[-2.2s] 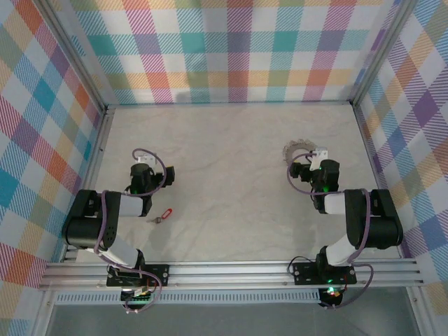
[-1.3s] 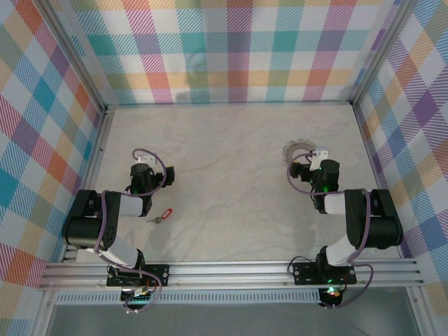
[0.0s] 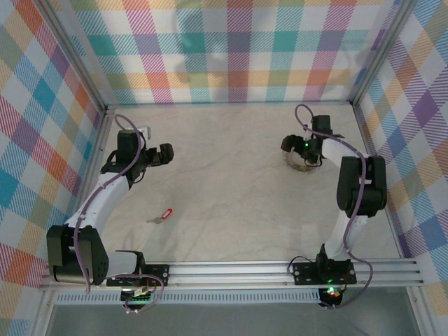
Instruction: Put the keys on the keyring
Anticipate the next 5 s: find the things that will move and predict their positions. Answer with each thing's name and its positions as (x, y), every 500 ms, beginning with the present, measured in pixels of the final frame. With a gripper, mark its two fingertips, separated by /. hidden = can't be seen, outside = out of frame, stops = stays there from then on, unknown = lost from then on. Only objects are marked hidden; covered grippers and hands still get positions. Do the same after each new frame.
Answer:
large metal keyring disc: (300, 155) (285, 165) (270, 175) (255, 184) stops
robot's right gripper: (284, 147)/(301, 155) (265, 151)/(282, 157) (231, 189)/(248, 189) (247, 190)/(261, 191) (258, 196)/(267, 198) (262, 194)/(268, 195) (253, 195)/(257, 196) (255, 199)/(259, 199) (258, 201)/(261, 201) (258, 199)/(260, 199) (258, 198)/(259, 198)

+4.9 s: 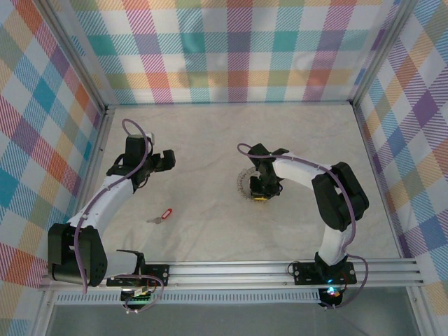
large metal keyring disc: (255, 184) (253, 185) (249, 188) (239, 193) (232, 195) (235, 192) (234, 193) (239, 191) (242, 189) (240, 188) (239, 186)
robot's left gripper: (145, 160)/(169, 156) (148, 159)/(172, 156) (186, 144)/(204, 153) (219, 157)/(224, 170) (231, 172)/(232, 183) (234, 174)/(234, 180) (235, 179)/(235, 179) (238, 177)/(238, 177) (238, 177)/(238, 177) (238, 177)/(238, 177) (241, 173)/(241, 173)
robot's right gripper: (258, 198)/(259, 198) (258, 197)/(258, 197) (251, 192)/(251, 192) (245, 185)/(245, 185) (236, 178)/(236, 178) (235, 177)/(235, 177) (235, 179)/(236, 173) (246, 180)/(246, 176) (251, 178)/(253, 169) (249, 178)/(249, 175) (243, 181)/(244, 174)

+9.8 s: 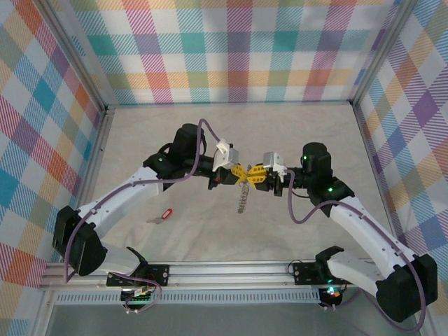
robot's left gripper: (246, 177)/(246, 177) (247, 169)/(247, 170) (247, 164)/(247, 172) (245, 174)/(245, 180) (245, 175)/(245, 178) (246, 177)/(246, 177) (248, 177)/(248, 177) (245, 176)/(245, 176) stops
robot's right gripper: (247, 179)/(248, 175) (247, 170)/(247, 170) (247, 173)/(247, 172) (248, 177)/(248, 177) (249, 178)/(249, 178) (249, 177)/(249, 177) (248, 178)/(251, 168) (258, 176)/(260, 166) (251, 178)/(252, 171) (247, 177)/(248, 174) (245, 177)/(245, 177)

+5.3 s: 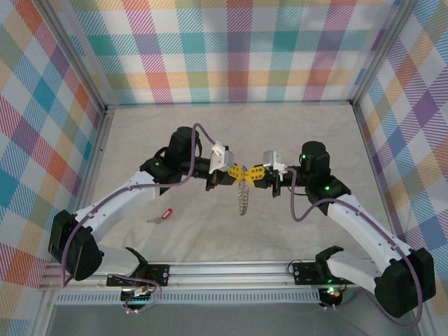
large metal keyring disc: (243, 190) (237, 190) (213, 179) (188, 168) (163, 158) (153, 158) (157, 161) (160, 162) (162, 161) stops
key with red tag: (161, 217) (161, 217) (161, 217) (161, 217) (161, 217) (161, 217) (164, 219) (180, 224) (208, 223) (225, 222) (226, 222)
robot's left gripper: (244, 177)/(244, 177) (233, 174)/(233, 174) (195, 153)/(195, 153) (163, 146)/(163, 146) (149, 144)/(149, 144) (144, 146)/(144, 146) (145, 147)/(145, 147) (148, 150)/(148, 150) (150, 146)/(151, 146) (153, 147)/(153, 148) (154, 151)/(154, 151)
robot's right gripper: (245, 177)/(245, 177) (246, 182)/(248, 169) (225, 199)/(222, 186) (177, 222)/(173, 212) (163, 220)/(159, 210) (163, 220)/(161, 213) (172, 226)/(169, 219) (194, 228)/(192, 221) (228, 223)/(230, 217) (227, 215)/(228, 207) (233, 211)/(241, 208)

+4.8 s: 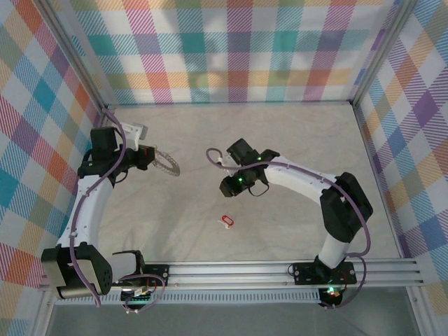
large metal keyring disc: (164, 162) (165, 165) (186, 166) (195, 170) (193, 169) (197, 176) (199, 179) stops
key with red tag: (225, 222) (226, 223) (235, 225) (244, 224) (248, 221) stops
robot's left gripper: (154, 150)/(154, 150) (158, 151)/(158, 151) (179, 157)/(179, 157) (189, 156)/(189, 156) (189, 157)/(189, 157) (191, 167)/(191, 167) stops
robot's right gripper: (224, 193)/(228, 190) (227, 218)/(237, 215) (229, 224)/(239, 220) (246, 224)/(257, 220) (246, 211)/(256, 207) (242, 220)/(243, 204) (254, 232)/(252, 220) (250, 227)/(248, 217) stops

